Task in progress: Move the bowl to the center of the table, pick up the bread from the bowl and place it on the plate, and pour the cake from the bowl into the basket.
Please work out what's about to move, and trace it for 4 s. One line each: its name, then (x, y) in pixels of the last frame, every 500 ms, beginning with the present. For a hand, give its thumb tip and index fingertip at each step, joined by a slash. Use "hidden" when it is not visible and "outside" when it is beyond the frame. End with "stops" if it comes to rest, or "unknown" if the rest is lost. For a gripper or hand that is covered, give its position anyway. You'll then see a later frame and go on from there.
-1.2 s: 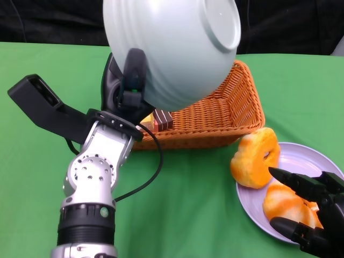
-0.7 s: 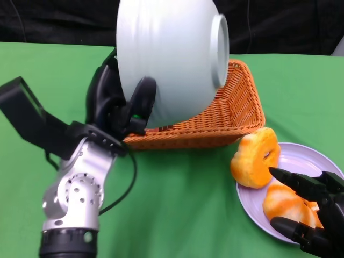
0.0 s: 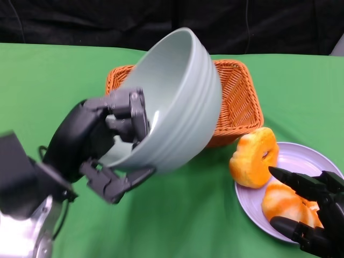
pale blue-gray bowl: (160, 102) (156, 149) (176, 191) (170, 190) (164, 189) stops
left black robot hand: (154, 170)/(137, 150) (147, 230)/(150, 215) (140, 249)/(156, 244) (132, 251)/(153, 243) (124, 252)/(151, 242) (128, 256)/(171, 213) (149, 239)/(177, 180) (137, 200)/(164, 197) (131, 207)/(147, 224)
right black robot hand: (270, 221)/(269, 168) (271, 220)/(269, 167) (271, 220)/(270, 167) (270, 220)/(269, 166) (269, 219)/(268, 166) (265, 222)/(262, 166) (259, 222)/(252, 164) (255, 208)/(240, 190) (254, 215)/(236, 223)

